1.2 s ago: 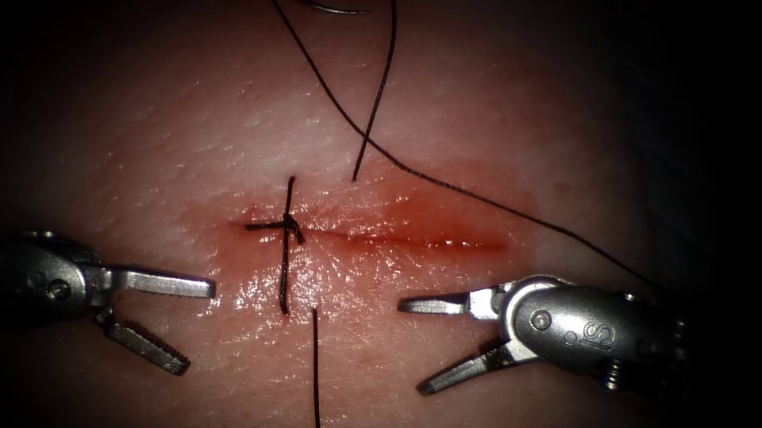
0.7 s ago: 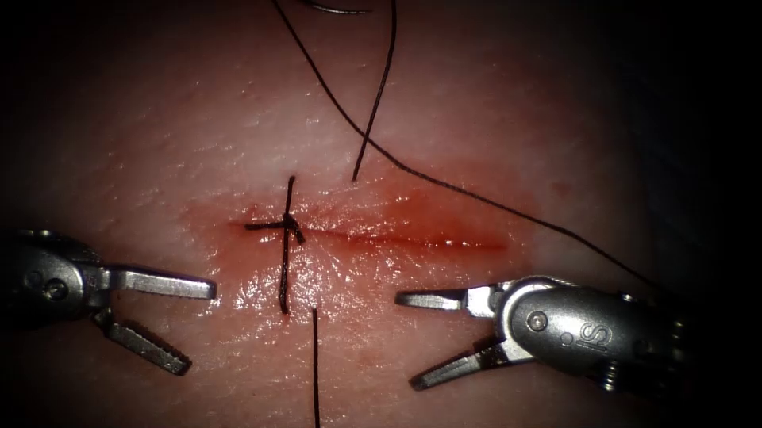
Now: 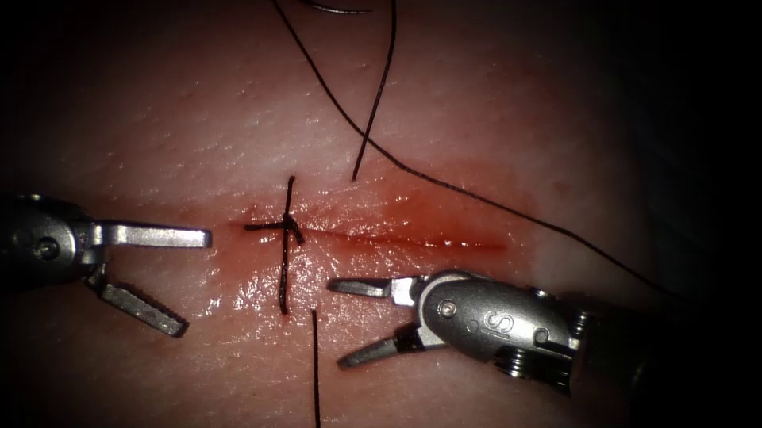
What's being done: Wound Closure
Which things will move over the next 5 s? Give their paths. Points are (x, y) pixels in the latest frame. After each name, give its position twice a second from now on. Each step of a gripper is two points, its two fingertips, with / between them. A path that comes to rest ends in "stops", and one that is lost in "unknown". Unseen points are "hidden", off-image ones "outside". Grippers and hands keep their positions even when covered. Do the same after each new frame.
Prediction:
black suture thread: (348, 207) (338, 252) stops
left gripper: (210, 239)/(182, 329) (207, 226)/(181, 323) (212, 224)/(186, 321) (217, 221)/(191, 318) (221, 219)/(196, 315) (219, 219)/(195, 316) (217, 219)/(193, 316) (217, 217)/(192, 316) (218, 215)/(192, 316) (215, 218)/(190, 323) (207, 223)/(184, 328)
right gripper: (330, 284)/(339, 363) (289, 317)/(290, 331) outside outside outside outside outside outside (396, 322)/(427, 403) (406, 199)/(398, 247) (390, 135)/(371, 160)

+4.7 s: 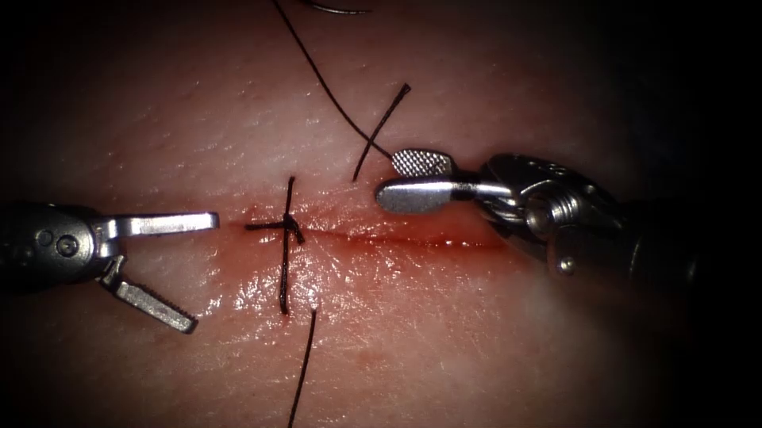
left gripper: (217, 220)/(193, 326) (201, 225)/(177, 329) (202, 231)/(177, 334) (207, 213)/(186, 314) (204, 214)/(181, 321) (201, 215)/(177, 327) (198, 216)/(173, 334) (219, 264)/(197, 359) (252, 318)/(226, 412) (313, 367)/(277, 426) (352, 378)/(317, 426)
right gripper: (392, 160)/(375, 195) (389, 118)/(369, 137) (344, 119)/(341, 124) (345, 125)/(343, 131) (364, 103)/(353, 124) (382, 80)/(363, 118) (400, 58)/(373, 112) (446, 95)/(420, 150) (449, 117)/(423, 173) (443, 125)/(418, 182) (441, 136)/(413, 191)

